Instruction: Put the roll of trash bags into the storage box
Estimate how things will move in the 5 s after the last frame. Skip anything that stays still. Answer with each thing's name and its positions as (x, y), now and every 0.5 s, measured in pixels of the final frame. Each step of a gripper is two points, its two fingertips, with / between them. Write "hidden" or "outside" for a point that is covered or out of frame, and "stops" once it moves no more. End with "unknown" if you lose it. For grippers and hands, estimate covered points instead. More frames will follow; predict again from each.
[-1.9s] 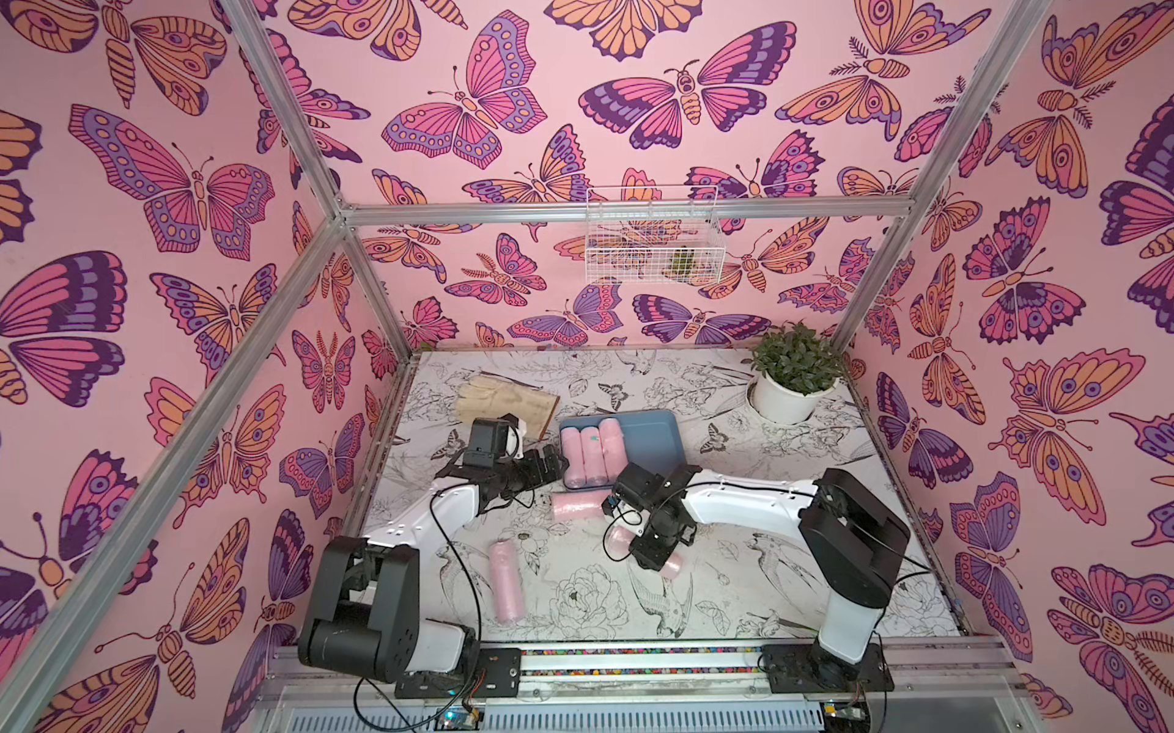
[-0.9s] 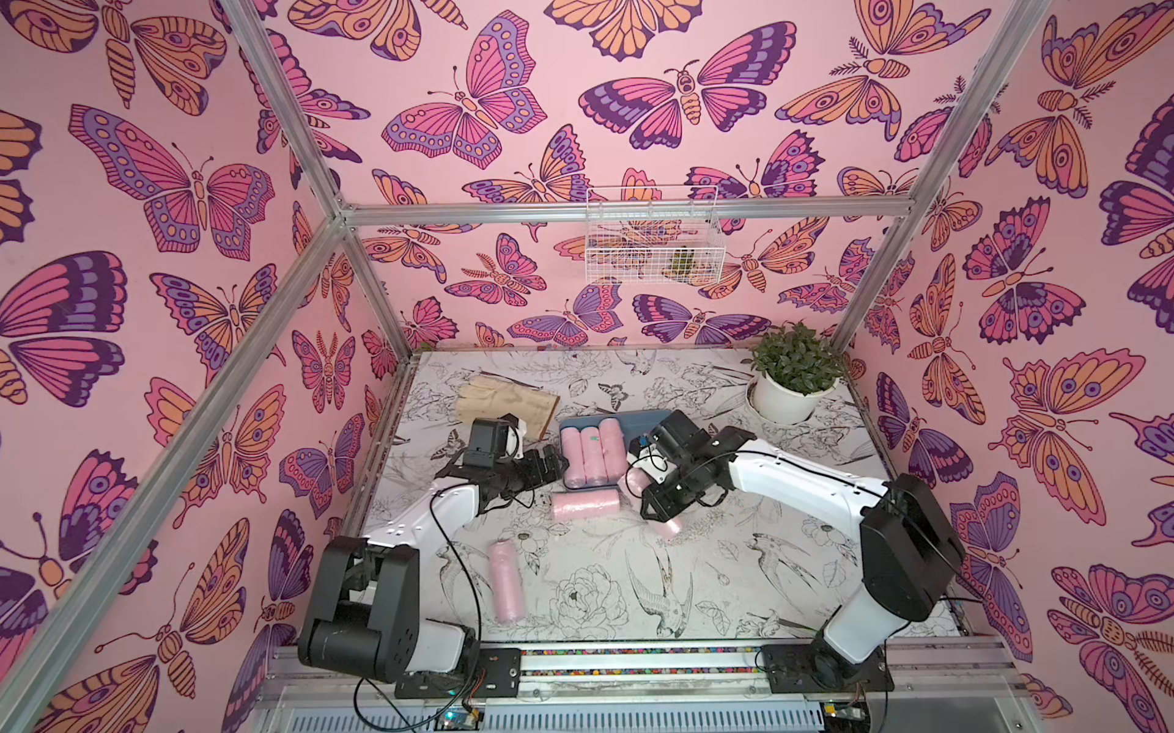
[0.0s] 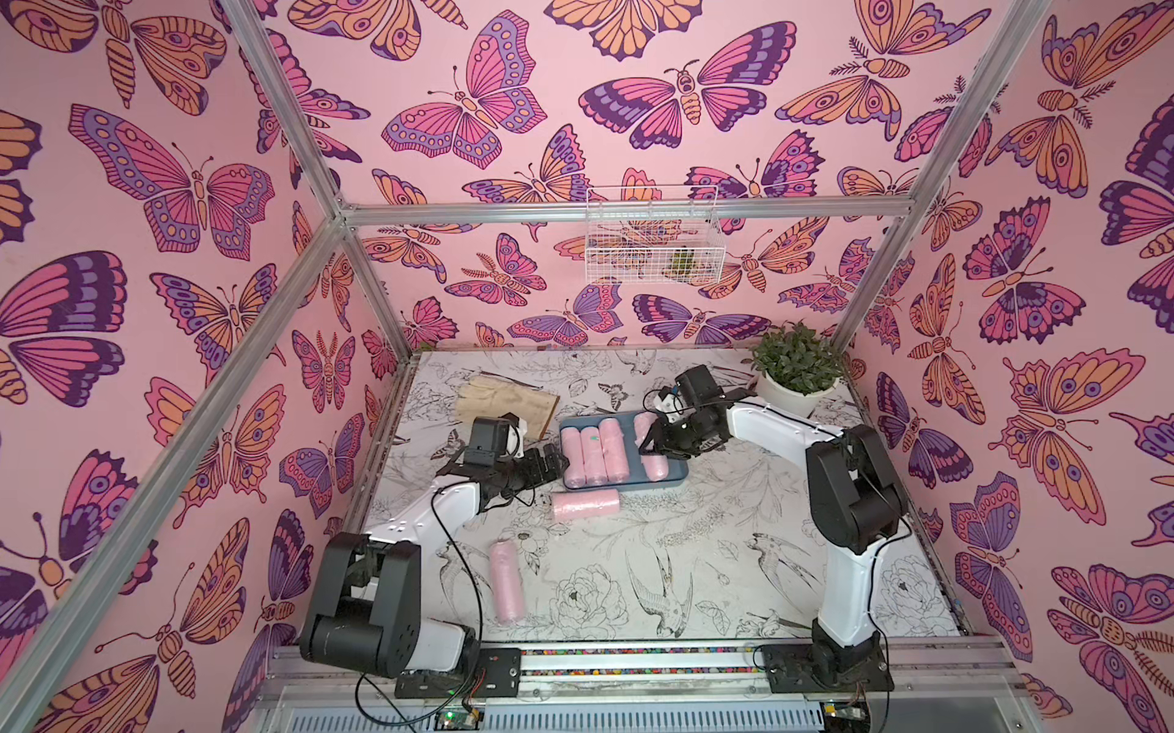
left gripper: (567, 467)/(563, 458) (567, 467)/(563, 458) (567, 467)/(563, 458) (567, 467)/(563, 458) (567, 467)/(563, 458) (567, 467)/(563, 458) (567, 467)/(563, 458) (567, 467)/(563, 458) (567, 467)/(563, 458) (565, 470)/(560, 457) (554, 487)/(544, 457)

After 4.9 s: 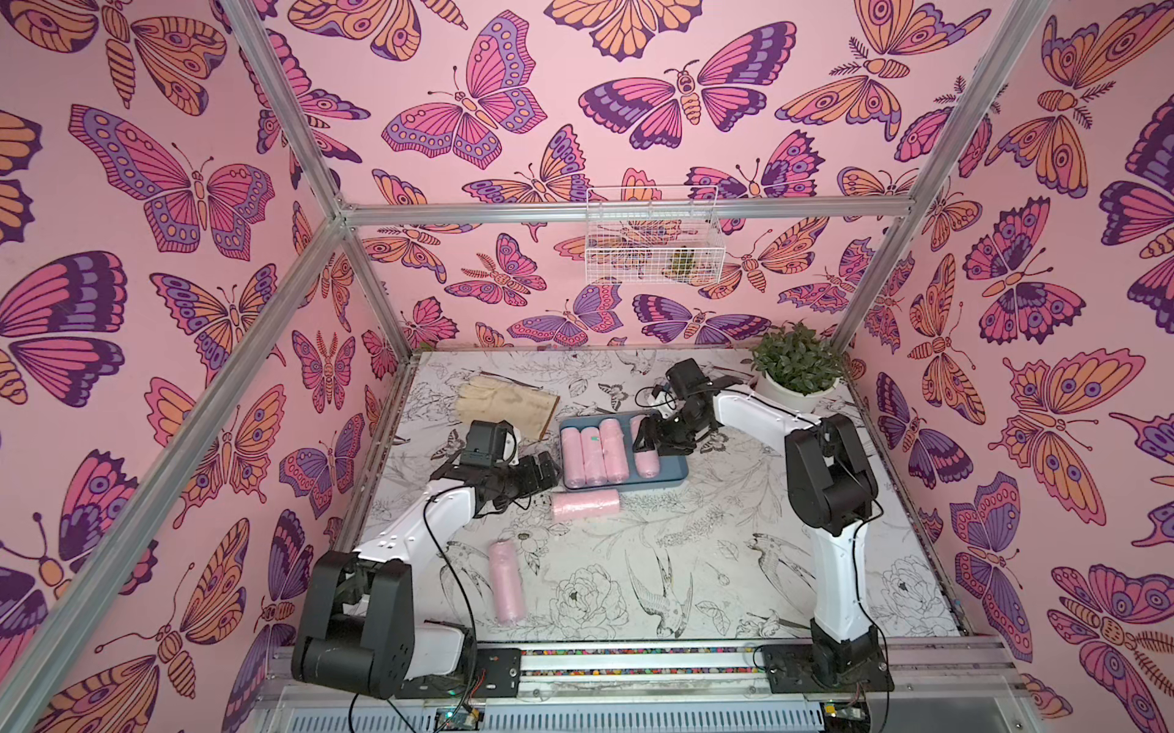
pink trash bag roll: (506, 579) (506, 579) (506, 579) (506, 579) (506, 579) (506, 579) (513, 581) (522, 570) (539, 517) (581, 464) (624, 440)
left gripper: (558, 482)/(548, 453) (537, 506)/(526, 473) (536, 527)/(523, 494) (538, 535)/(524, 505) (541, 542)/(526, 514) (543, 549)/(527, 524) (505, 582)/(533, 566) (505, 577)/(537, 564) (523, 526)/(554, 513) (566, 471)/(596, 463) (609, 445)/(638, 440)
right gripper: (635, 449)/(655, 443) (644, 438)/(658, 432) (645, 442)/(657, 435) (636, 447)/(649, 437) (635, 446)/(648, 436) (640, 439)/(653, 431) (657, 434)/(670, 425) (668, 434)/(681, 425) (682, 431)/(695, 423) (694, 432)/(708, 424) (704, 436)/(717, 427)

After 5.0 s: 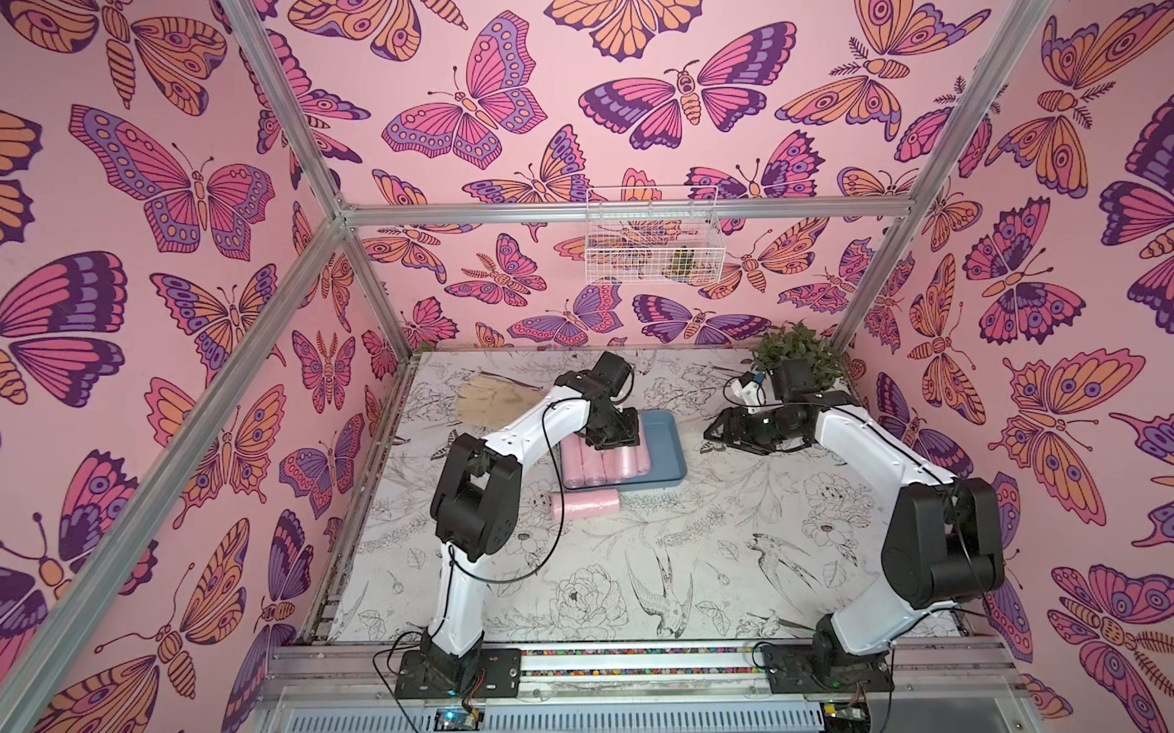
pink trash bag roll: (624, 440) (646, 438) (653, 442) (666, 442) (664, 442) stops
left gripper: (609, 445)/(638, 440) (631, 442)/(660, 436) (638, 445)/(668, 440) (637, 447)/(671, 438) (629, 443)/(666, 432) (576, 447)/(598, 429) (567, 473)/(582, 454) (562, 489)/(570, 468) (557, 486)/(557, 462) (545, 483)/(536, 457) (531, 482)/(517, 458)
right gripper: (704, 436)/(717, 427) (706, 438)/(719, 429) (706, 440)/(719, 429) (706, 440)/(719, 429) (706, 438)/(719, 429) (668, 436)/(679, 427) (660, 438)/(671, 429) (651, 440)/(664, 431) (650, 440)/(663, 431) (628, 463)/(640, 450) (596, 505)/(606, 484)

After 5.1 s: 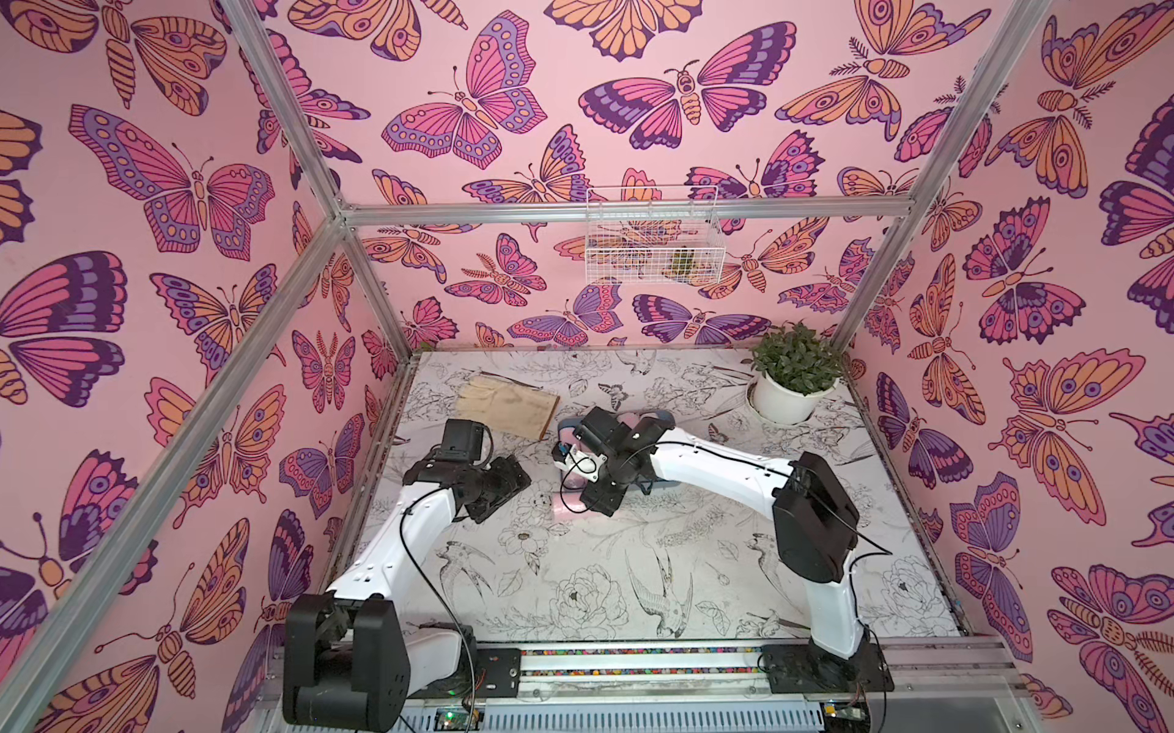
pink trash bag roll: (585, 504) (585, 504) (585, 504) (586, 510) (586, 515) (589, 514) (603, 504) (641, 455) (671, 435) stops
right gripper: (593, 511)/(602, 489) (585, 519)/(594, 495) (585, 520)/(593, 495) (586, 527)/(594, 502) (585, 529)/(593, 507) (585, 525)/(595, 505) (599, 515)/(611, 497) (633, 465)/(652, 449) (662, 437)/(682, 429) stops

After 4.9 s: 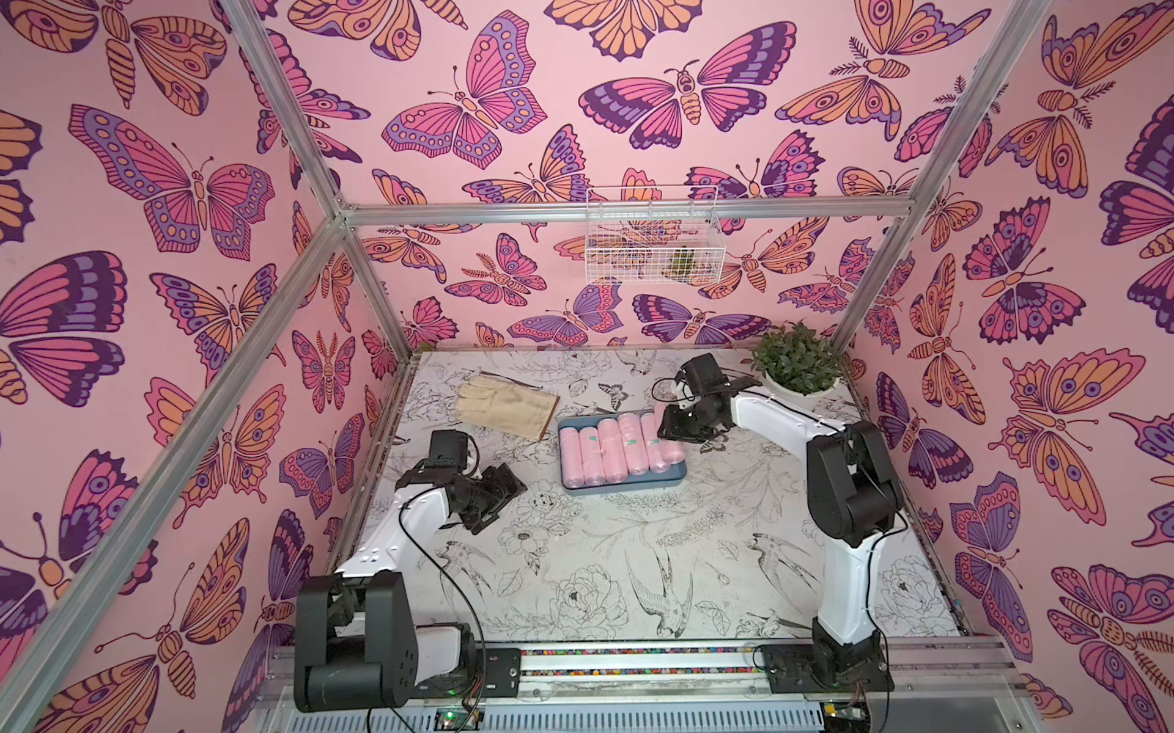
left gripper: (525, 487)/(506, 465) (525, 487)/(506, 465) (525, 487)/(506, 465) (525, 487)/(506, 465) (525, 487)/(506, 465) (525, 487)/(506, 465) (525, 487)/(506, 465) (525, 489)/(506, 467) (525, 483)/(506, 461) (504, 475)/(492, 450) (497, 485)/(488, 459)
right gripper: (658, 436)/(679, 429) (660, 436)/(679, 429) (658, 436)/(679, 429) (661, 437)/(681, 430) (662, 438)/(682, 431) (662, 440)/(682, 432) (662, 440)/(682, 432) (657, 440)/(684, 432) (666, 427)/(691, 420) (738, 435)/(748, 417) (769, 469)/(773, 444)

